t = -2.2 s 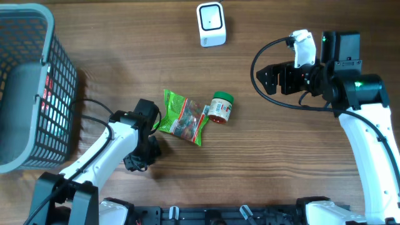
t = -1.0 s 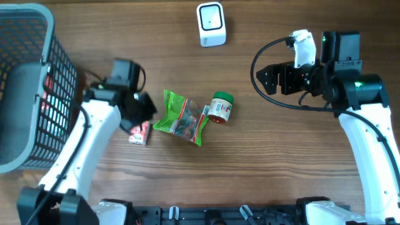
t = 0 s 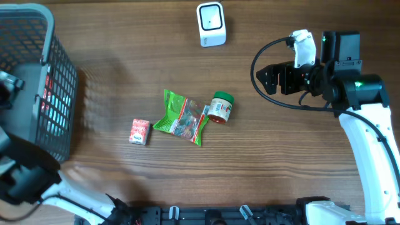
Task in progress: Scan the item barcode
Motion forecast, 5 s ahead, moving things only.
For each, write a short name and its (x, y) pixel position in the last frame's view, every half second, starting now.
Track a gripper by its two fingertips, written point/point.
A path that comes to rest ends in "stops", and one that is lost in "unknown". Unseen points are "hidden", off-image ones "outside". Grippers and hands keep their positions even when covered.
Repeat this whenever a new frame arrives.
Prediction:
teal packet: (56, 114) (56, 114) (56, 115) (56, 117) (55, 119) (54, 120) (9, 98) (83, 81) (146, 103) (164, 120) (164, 122)
robot's left gripper: (7, 121)/(25, 93) (29, 131)/(47, 105) (47, 118)/(69, 97) (45, 129)/(59, 114) (38, 137)/(57, 112) (52, 126)/(55, 122) (4, 84)/(4, 84) (75, 56)/(75, 56) (165, 86)/(166, 86) (156, 104)/(185, 98) (54, 23)/outside

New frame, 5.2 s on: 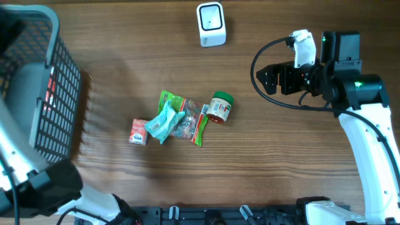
long red sachet: (50, 89) (50, 89) (50, 89) (43, 92) (11, 91) (94, 62) (173, 89) (196, 104) stops
robot's left gripper: outside/(14, 25) (12, 94)/(33, 73) (36, 99)/(56, 83) (51, 92)/(51, 92) (4, 69)/(4, 69) (97, 62)/(97, 62) (174, 90)/(174, 90) (194, 104)/(198, 102) (176, 100)/(195, 94) (145, 93)/(174, 84) (143, 97)/(173, 88)

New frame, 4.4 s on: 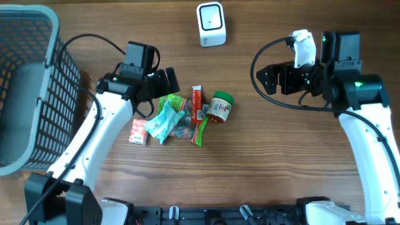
green-lidded jar: (221, 108) (221, 108) (221, 108) (221, 108) (221, 108) (221, 108) (222, 108) (229, 109) (222, 105) stops
robot's right gripper: (257, 75)/(285, 68) (257, 75)/(285, 68) (257, 75)/(285, 68) (259, 84)/(274, 89) (218, 101)/(244, 110) (211, 98)/(235, 106) (212, 101)/(233, 108) (226, 94)/(246, 100) (209, 97)/(233, 110) (214, 99)/(241, 105) (215, 101)/(243, 105)

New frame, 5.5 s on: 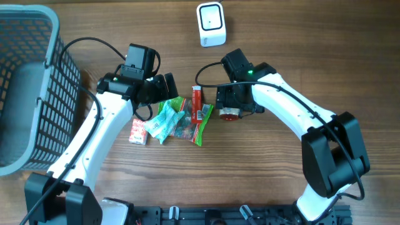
robot's right gripper: (222, 103)/(251, 106) (222, 102)/(251, 105) (223, 102)/(249, 106) (219, 97)/(244, 105) (221, 92)/(245, 101) (219, 95)/(245, 97) (220, 96)/(242, 97) (220, 100)/(241, 93) (215, 91)/(239, 82) (228, 75)/(257, 78) (219, 91)/(246, 94)

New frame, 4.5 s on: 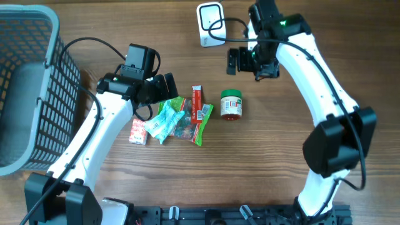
green-lidded jar: (231, 104) (231, 104) (232, 104) (232, 104) (233, 104) (233, 103) (234, 100) (241, 91) (248, 82) (252, 93) (248, 102)
robot's right gripper: (228, 75)/(257, 78) (219, 91)/(246, 94) (216, 98)/(241, 99) (221, 100)/(242, 96) (222, 100)/(245, 98) (224, 99)/(242, 97) (224, 93)/(242, 91) (225, 84)/(244, 82) (237, 68)/(259, 66) (245, 82)/(267, 81) (242, 94)/(262, 92)

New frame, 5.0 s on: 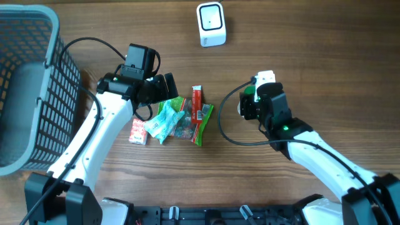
green-lidded jar: (248, 102) (248, 108) (249, 109) (250, 110) (251, 111) (250, 110) (249, 108) (245, 94) (237, 64) (229, 42) (224, 32)
robot's right gripper: (242, 94)/(262, 92) (238, 99)/(267, 94) (237, 86)/(268, 77) (233, 108)/(260, 102) (238, 114)/(261, 108) (239, 114)/(260, 110) (240, 115)/(258, 111) (237, 99)/(256, 95) (226, 65)/(247, 60) (220, 46)/(241, 42) (210, 23)/(231, 19)

